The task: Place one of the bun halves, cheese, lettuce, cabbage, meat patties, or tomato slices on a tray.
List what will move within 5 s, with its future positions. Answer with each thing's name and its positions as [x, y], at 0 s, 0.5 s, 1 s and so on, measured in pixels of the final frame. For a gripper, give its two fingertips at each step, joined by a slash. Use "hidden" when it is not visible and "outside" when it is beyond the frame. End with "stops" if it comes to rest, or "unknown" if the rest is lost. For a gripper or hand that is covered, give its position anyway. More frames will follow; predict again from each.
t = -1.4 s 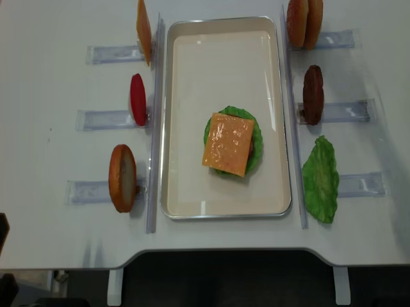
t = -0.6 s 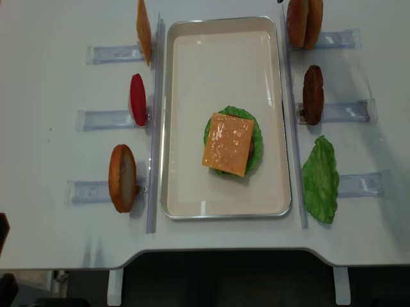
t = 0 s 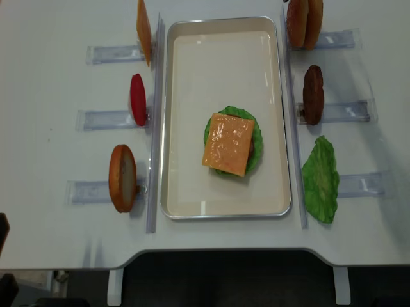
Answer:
sesame top bun half: [297, 21] [297, 21] [297, 21] [298, 22] [299, 23] [296, 20] [296, 19] [296, 18] [294, 16] [289, 11] [282, 9]
right gripper: [285, 1]/[309, 0] [285, 3]/[309, 0] [283, 10]/[309, 2] [288, 11]/[312, 3] [296, 18]/[318, 11] [287, 14]/[310, 9] [288, 12]/[307, 8] [292, 11]/[307, 8] [291, 7]/[305, 5] [286, 1]/[300, 0] outside

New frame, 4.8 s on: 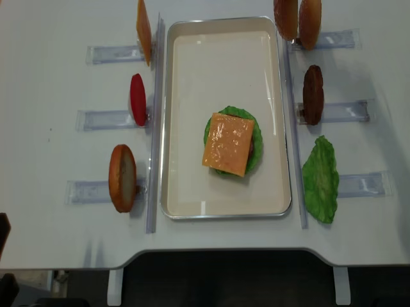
sesame top bun half: [286, 9] [277, 9] [265, 54] [212, 96] [207, 116] [207, 131] [220, 119] [219, 129] [221, 133] [226, 126] [226, 127]
right gripper: outside outside [267, 41]/[283, 45] [214, 88]/[230, 91] [209, 110]/[226, 112] [209, 125]/[225, 126] [223, 114]/[238, 116] [223, 122]/[238, 124] [224, 125]/[239, 126] [231, 117]/[245, 119] [231, 118]/[245, 120]

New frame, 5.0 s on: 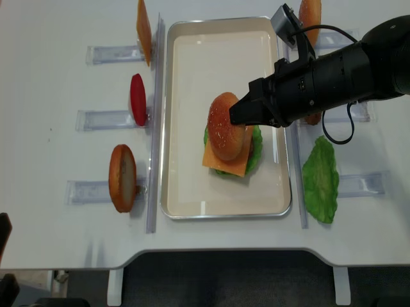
sesame top bun half: [226, 127] [226, 130] [223, 135] [225, 135] [227, 136] [229, 136] stops
right gripper: [231, 118]/[245, 120] [231, 120]/[245, 123] [227, 125]/[243, 128] [228, 124]/[246, 129] [228, 124]/[249, 131] [231, 122]/[253, 129] [234, 120]/[256, 127] [236, 118]/[258, 127] [249, 100]/[274, 106] [278, 72]/[308, 74] [332, 41]/[368, 40]

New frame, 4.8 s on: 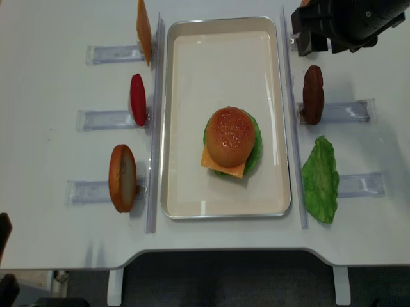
right gripper: [300, 52]/[334, 50] [367, 29]/[405, 28] outside outside outside outside outside outside outside outside outside

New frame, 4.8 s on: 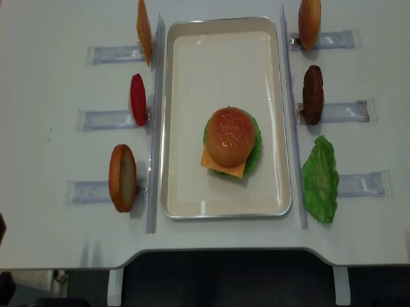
left gripper: [1, 215]/[0, 216] [5, 214]/[0, 216] [9, 213]/[0, 216] [8, 213]/[0, 216] [2, 214]/[0, 216] [0, 217]/[0, 217] outside outside outside outside outside

